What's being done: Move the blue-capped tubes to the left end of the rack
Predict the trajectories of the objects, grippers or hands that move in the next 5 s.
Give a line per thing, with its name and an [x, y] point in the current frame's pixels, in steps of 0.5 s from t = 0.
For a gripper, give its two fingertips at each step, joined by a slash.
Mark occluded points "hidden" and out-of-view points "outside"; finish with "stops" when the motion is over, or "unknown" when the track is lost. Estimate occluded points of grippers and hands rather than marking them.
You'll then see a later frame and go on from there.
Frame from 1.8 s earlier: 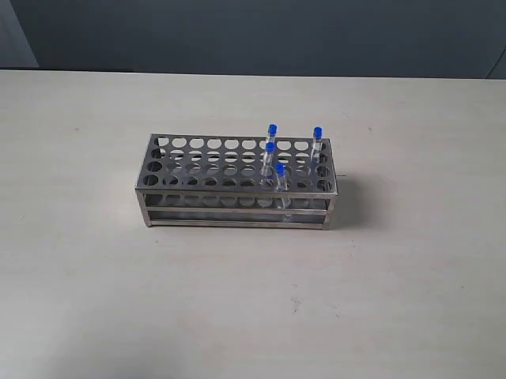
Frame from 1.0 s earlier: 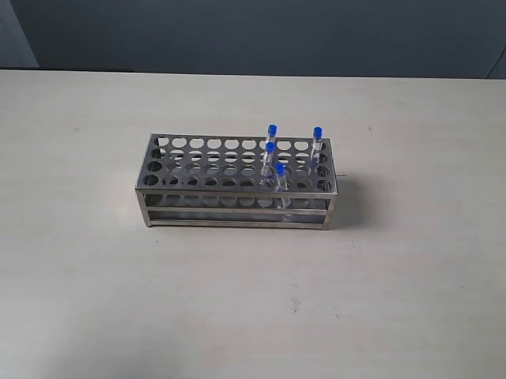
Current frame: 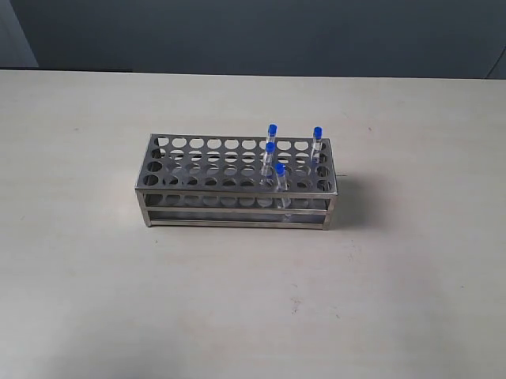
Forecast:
robot's right gripper: outside [404, 51]/[404, 51] [287, 124]/[287, 124] [312, 75]/[312, 75] [281, 102]/[281, 103] [351, 108]/[351, 108] [342, 181]/[342, 181] [279, 135]/[279, 135] [226, 148]/[226, 148] [263, 108]/[263, 108] [263, 103]/[263, 103]

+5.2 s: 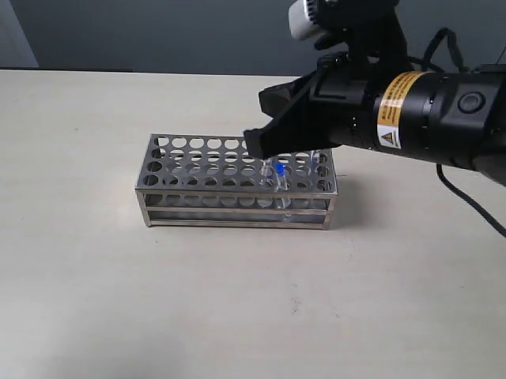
blue-capped clear tube: [283, 193] [283, 193] [283, 193] [283, 193] hidden hidden hidden [270, 132] [253, 119] [227, 99] [194, 94]
robot's right gripper: [265, 97]/[265, 96] [266, 163]/[305, 131] [276, 189]/[301, 167] [262, 175]/[290, 153] [265, 165]/[271, 160] [264, 153]/[271, 147] [268, 126]/[275, 120] [260, 104]/[269, 99] [222, 69]/[231, 62] [205, 67]/[213, 61] [153, 57]/[161, 51]

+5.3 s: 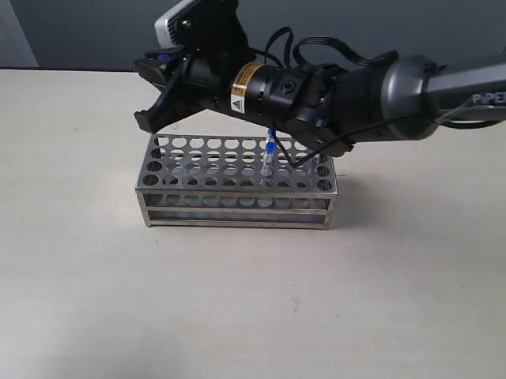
blue-capped clear tube: [172, 93] [163, 123] [162, 143] [165, 151] stops
blue-capped clear tube: [266, 171] [266, 171] [266, 171] [266, 171] [266, 171] hidden [266, 171] [263, 170] [261, 168] [262, 159] [239, 119]
robot's right gripper: [140, 65]/[148, 59] [131, 98]/[137, 93] [138, 117]/[144, 112] [130, 117]/[159, 97] [151, 83]/[183, 63] [229, 161]/[258, 132] [252, 168]/[276, 151] [251, 160]/[272, 147] [249, 156]/[271, 142] [251, 142]/[260, 136] [230, 94]/[240, 87]

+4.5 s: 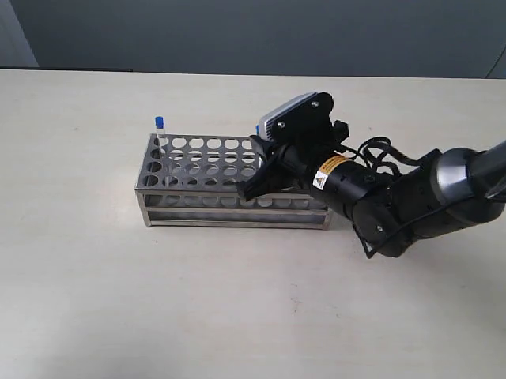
blue-capped clear tube: [262, 159] [239, 119] [199, 110] [152, 116] [153, 145] [156, 157] [160, 171] stops
robot's right gripper: [251, 142]/[260, 136] [230, 94]/[240, 87] [176, 73]/[187, 66] [134, 94]/[144, 89] [140, 126]/[149, 119] [146, 141]/[155, 134] [151, 156]/[160, 150] [152, 155]/[161, 149] [142, 149]/[174, 128] [141, 132]/[174, 109] [160, 119]/[194, 92]

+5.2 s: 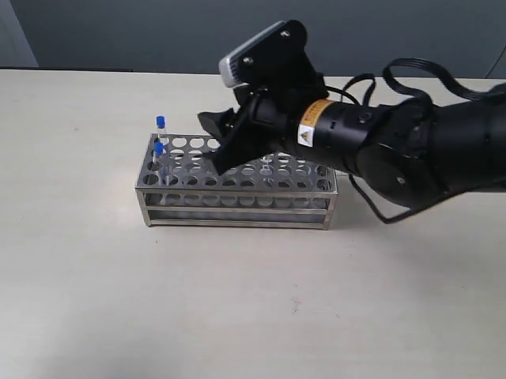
blue-capped clear tube: [269, 155] [269, 155] [269, 155] [269, 155] [269, 155] [269, 155] [269, 153] [264, 137] [258, 120] [213, 122] [162, 119]
robot's right gripper: [205, 120]/[240, 94] [252, 153]/[284, 128] [258, 150]/[291, 129] [261, 140]/[277, 131] [259, 141]/[274, 133] [258, 145]/[276, 134] [257, 141]/[281, 128] [261, 121]/[270, 117] [255, 96]/[264, 91] [220, 89]/[229, 82] [152, 104]/[161, 97]

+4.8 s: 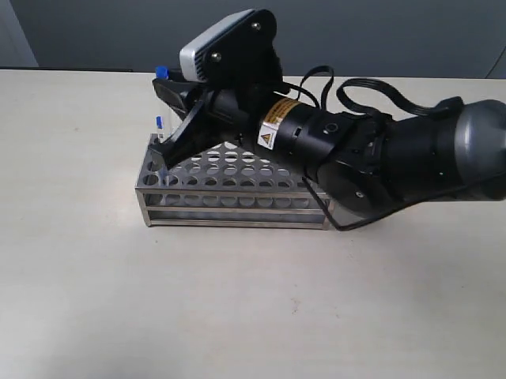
blue-capped clear tube: [168, 111] [149, 135] [144, 141] [146, 139] [151, 137] [155, 134] [157, 133] [158, 132] [157, 130] [154, 126] [153, 125]
robot's right gripper: [160, 85]/[170, 77] [134, 120]/[143, 113] [132, 122]/[141, 116] [138, 119]/[146, 113] [145, 114]/[153, 108] [152, 110]/[160, 104] [153, 111]/[161, 104] [150, 104]/[158, 98] [153, 108]/[161, 101] [148, 105]/[155, 98] [146, 104]/[153, 98]

